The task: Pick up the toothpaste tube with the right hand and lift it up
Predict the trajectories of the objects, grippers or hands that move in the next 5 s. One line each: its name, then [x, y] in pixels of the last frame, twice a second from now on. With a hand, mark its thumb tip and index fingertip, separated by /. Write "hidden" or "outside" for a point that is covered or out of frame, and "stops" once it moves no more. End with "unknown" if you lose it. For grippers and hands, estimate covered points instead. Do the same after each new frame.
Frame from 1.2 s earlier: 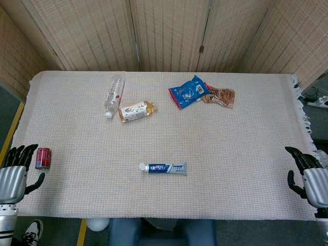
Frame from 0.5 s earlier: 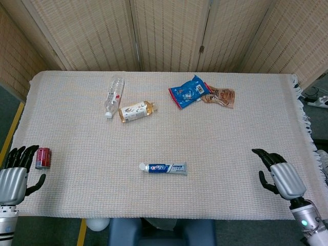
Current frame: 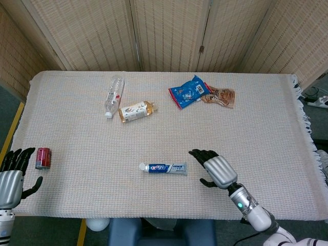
blue and white toothpaste tube: [165, 168] [165, 168] [165, 168] [164, 168] [165, 160] [167, 153] [163, 154] [161, 154] [157, 159] [147, 167] [141, 169]
left robot hand: [42, 177]/[35, 148] [40, 178]/[34, 150] [39, 179]/[33, 151] [41, 178]/[36, 150] [73, 169]/[78, 148] [109, 162]/[124, 150] [126, 160]/[145, 151] [122, 159]/[138, 147] [121, 162]/[132, 140] [134, 172]/[134, 130] [134, 167]/[143, 131]
right robot hand: [200, 179]/[189, 152] [170, 180]/[159, 159] [167, 176]/[158, 160] [164, 172]/[157, 161] [166, 165]/[160, 154] [167, 157]/[163, 147] [163, 158]/[159, 148] [161, 158]/[158, 148] [159, 163]/[156, 153] [149, 173]/[146, 161] [140, 174]/[139, 161]

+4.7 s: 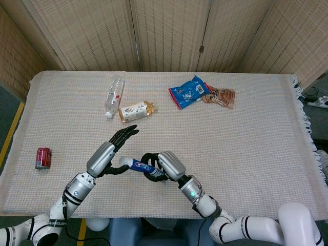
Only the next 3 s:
blue and white toothpaste tube: [143, 168] [139, 170] [138, 170] [143, 169] [156, 165] [171, 159] [166, 161]
left robot hand: [129, 167]/[139, 131] [137, 167]/[147, 131] [140, 162]/[147, 127] [138, 162]/[144, 126] [132, 161]/[135, 126] [123, 162]/[123, 129] [113, 158]/[110, 126]
right robot hand: [144, 173]/[142, 161] [137, 174]/[136, 161] [135, 174]/[136, 159] [141, 173]/[142, 158] [156, 170]/[153, 157] [172, 164]/[165, 153] [177, 158]/[165, 137]

